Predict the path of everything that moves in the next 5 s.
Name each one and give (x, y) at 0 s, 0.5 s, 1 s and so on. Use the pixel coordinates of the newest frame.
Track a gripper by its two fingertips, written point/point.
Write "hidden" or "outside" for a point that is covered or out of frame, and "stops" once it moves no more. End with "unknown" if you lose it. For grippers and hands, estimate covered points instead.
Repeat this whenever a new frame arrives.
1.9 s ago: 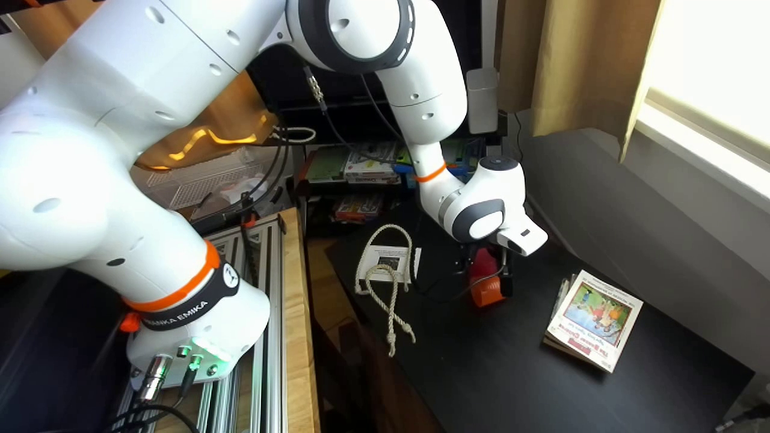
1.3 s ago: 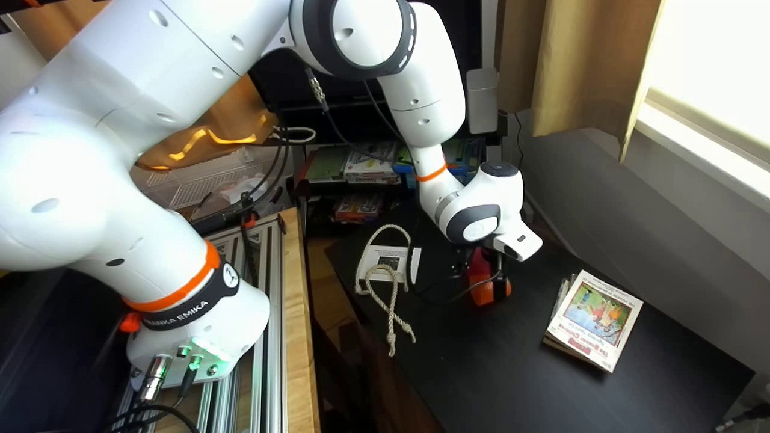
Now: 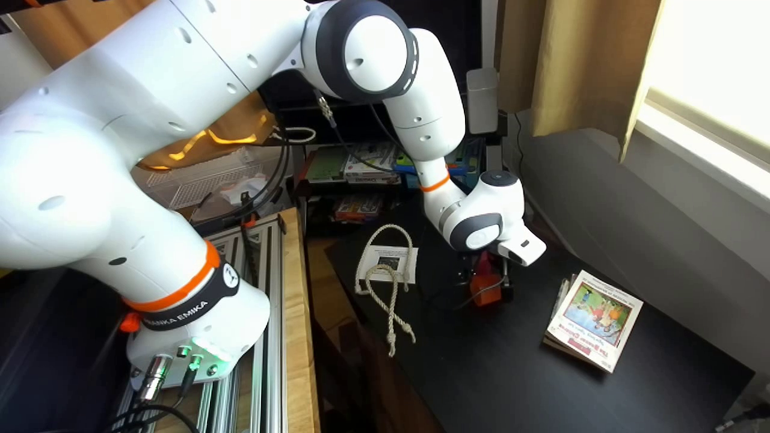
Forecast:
orange plastic cup: (488, 289) (500, 284) (512, 279) (515, 273) (517, 264) (521, 255) (520, 250) (518, 246) (518, 243) (515, 242) (508, 242)
gripper: (508, 300)/(504, 278) (511, 298)/(509, 279) (534, 292)/(533, 274) (532, 283)/(536, 266) (532, 277)/(543, 261) (533, 259)/(546, 244) (534, 247)/(547, 231) (529, 245)/(542, 229) (529, 247)/(541, 231) (527, 245)/(539, 229) (515, 246)/(528, 231)

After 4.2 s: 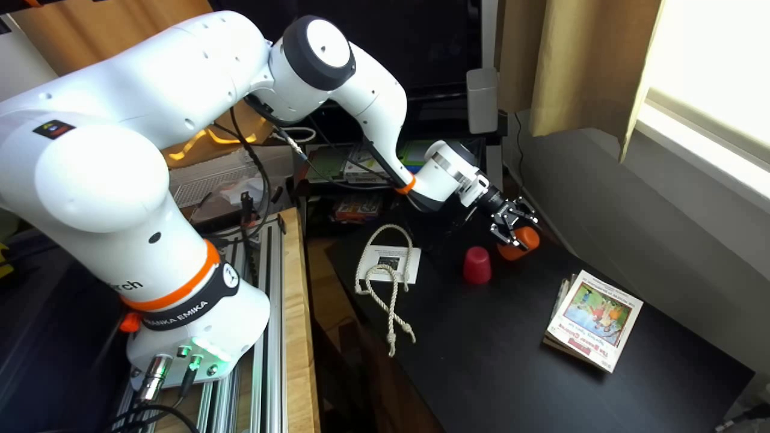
orange plastic cup: (519, 243) (512, 242) (506, 241) (500, 241) (496, 241) (492, 241) (487, 241) (483, 241) stops
gripper: (529, 247)/(541, 231) (523, 246)/(536, 230) (514, 246)/(527, 231) (507, 243)/(520, 228) (505, 242)/(519, 227) (501, 244)/(513, 229) (495, 247)/(511, 227) (493, 248)/(510, 229) (505, 244)/(524, 224) (521, 232)/(540, 213) (518, 216)/(534, 198)

